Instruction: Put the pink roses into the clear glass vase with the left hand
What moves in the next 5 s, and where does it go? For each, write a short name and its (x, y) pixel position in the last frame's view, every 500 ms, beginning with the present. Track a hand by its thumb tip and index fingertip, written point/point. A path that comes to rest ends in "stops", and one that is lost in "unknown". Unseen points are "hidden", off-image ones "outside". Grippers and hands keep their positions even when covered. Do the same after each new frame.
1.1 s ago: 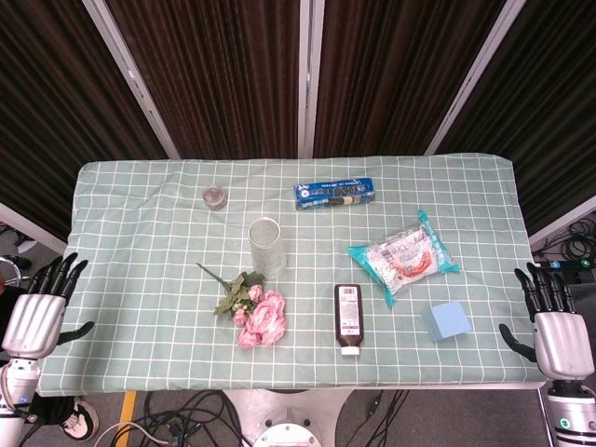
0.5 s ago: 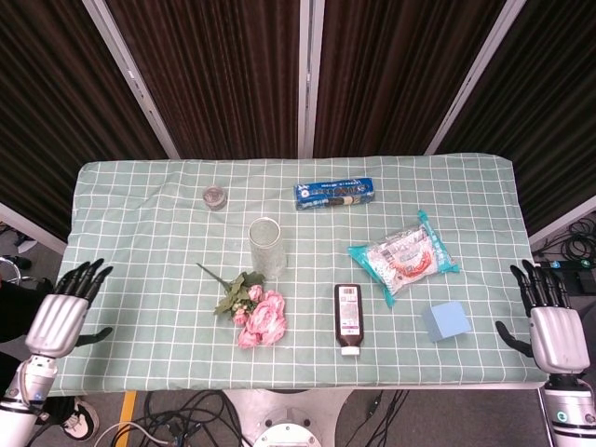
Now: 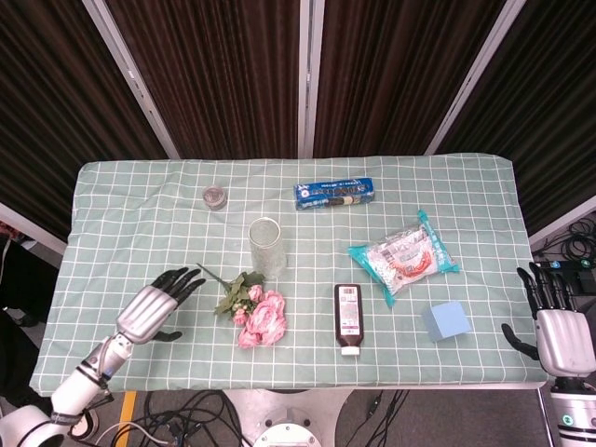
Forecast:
pink rose bouquet: (251, 309) (251, 309) (251, 308) (254, 313) (253, 318) (243, 308) (186, 250) (162, 195) (189, 168) (236, 155) (245, 172)
left robot hand: (181, 334)/(205, 280) (220, 337)/(254, 286) (230, 337)/(265, 290) (238, 336)/(271, 292) (238, 334)/(265, 299) (228, 324)/(247, 297) (173, 271)/(180, 237) (156, 222)/(135, 180) (194, 195)/(153, 167) (239, 182)/(198, 160) (248, 193)/(209, 170)
right robot hand: (504, 325)/(519, 269) (506, 322)/(521, 266) (509, 322)/(526, 266) (508, 320)/(524, 265) (508, 321)/(525, 265) (510, 321)/(528, 265) (512, 321)/(531, 265) (509, 323)/(527, 267) (508, 324)/(526, 269) (514, 324)/(533, 268) (515, 323)/(533, 268)

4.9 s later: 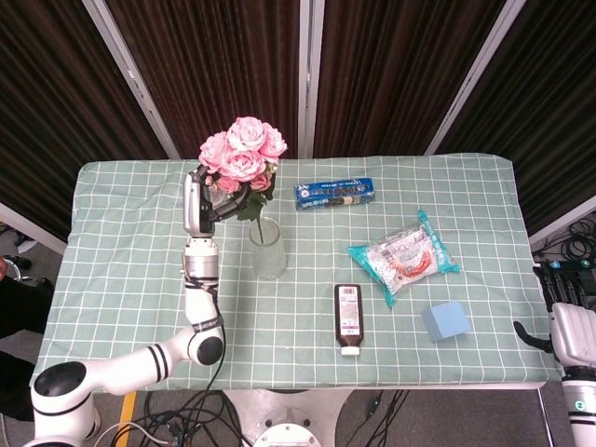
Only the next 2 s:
pink rose bouquet: (244, 167) (252, 208) (274, 220) stops
left robot hand: (248, 186)/(209, 167) (250, 238)/(215, 189) (225, 240)/(187, 171) (157, 287)/(137, 227) (89, 333)/(87, 283)
right robot hand: (516, 323)/(535, 268) (509, 324)/(526, 269) (507, 324)/(523, 269) stops

